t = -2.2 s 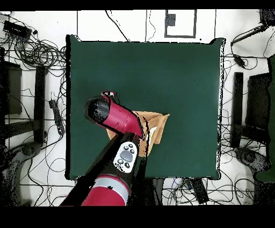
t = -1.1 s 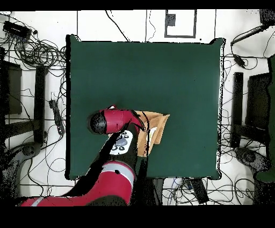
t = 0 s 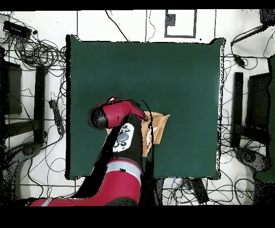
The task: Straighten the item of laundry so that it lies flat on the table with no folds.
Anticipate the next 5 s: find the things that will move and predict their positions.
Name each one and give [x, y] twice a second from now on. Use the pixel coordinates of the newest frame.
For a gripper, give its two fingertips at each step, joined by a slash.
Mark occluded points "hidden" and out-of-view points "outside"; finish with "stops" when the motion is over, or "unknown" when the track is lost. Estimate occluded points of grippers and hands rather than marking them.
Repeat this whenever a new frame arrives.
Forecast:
gripper: [126, 103]/[126, 103] [115, 106]/[115, 106] [92, 109]/[97, 116] [94, 111]/[99, 117] [99, 114]/[103, 121] [100, 114]/[105, 121] [102, 116]/[106, 123] [105, 119]/[109, 126] stops

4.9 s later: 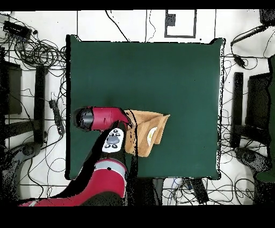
gripper: [105, 118]/[109, 125] [109, 109]/[113, 117] [119, 90]/[122, 98] [107, 91]/[110, 99] [103, 100]/[106, 108] [125, 104]/[127, 112] [132, 103]/[133, 112] [124, 102]/[124, 111] [132, 104]/[132, 113] [137, 105]/[136, 113] [127, 106]/[127, 114]

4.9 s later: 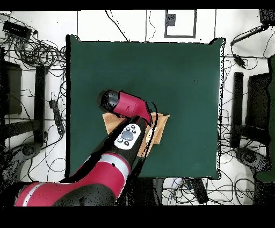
gripper: [129, 106]/[129, 114] [122, 106]/[122, 114] [119, 104]/[119, 112] [115, 101]/[115, 110] [113, 102]/[113, 110] [113, 103]/[113, 111] [112, 102]/[113, 111] [112, 100]/[112, 108] stops

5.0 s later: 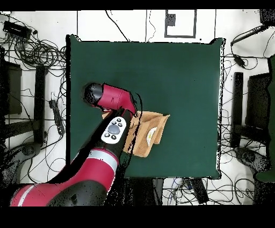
gripper: [112, 100]/[113, 108] [112, 100]/[113, 108] [112, 100]/[113, 108] [112, 100]/[113, 108] [112, 100]/[113, 108] [112, 101]/[112, 109] [123, 101]/[125, 110] [161, 91]/[165, 100] [163, 89]/[167, 97] [155, 88]/[159, 96] [149, 87]/[154, 95]

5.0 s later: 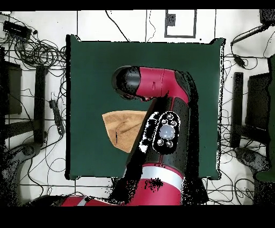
gripper: [149, 87]/[154, 95] [145, 86]/[150, 94] [136, 84]/[141, 92] [113, 81]/[116, 90] [108, 82]/[111, 91] [113, 82]/[115, 92] [113, 84]/[116, 93] [115, 90]/[117, 99] [116, 97]/[118, 106] [111, 102]/[113, 110] [98, 107]/[99, 114]

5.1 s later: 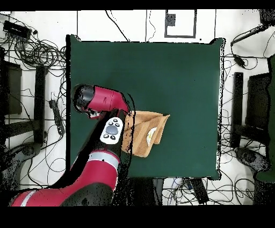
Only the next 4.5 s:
gripper: [98, 108]/[99, 116] [101, 117]/[102, 124] [106, 113]/[107, 121] [107, 112]/[108, 120] [109, 114]/[110, 122] [109, 114]/[110, 121] [110, 112]/[111, 120] [110, 110]/[112, 117] [110, 111]/[110, 111] [110, 111]/[110, 111]

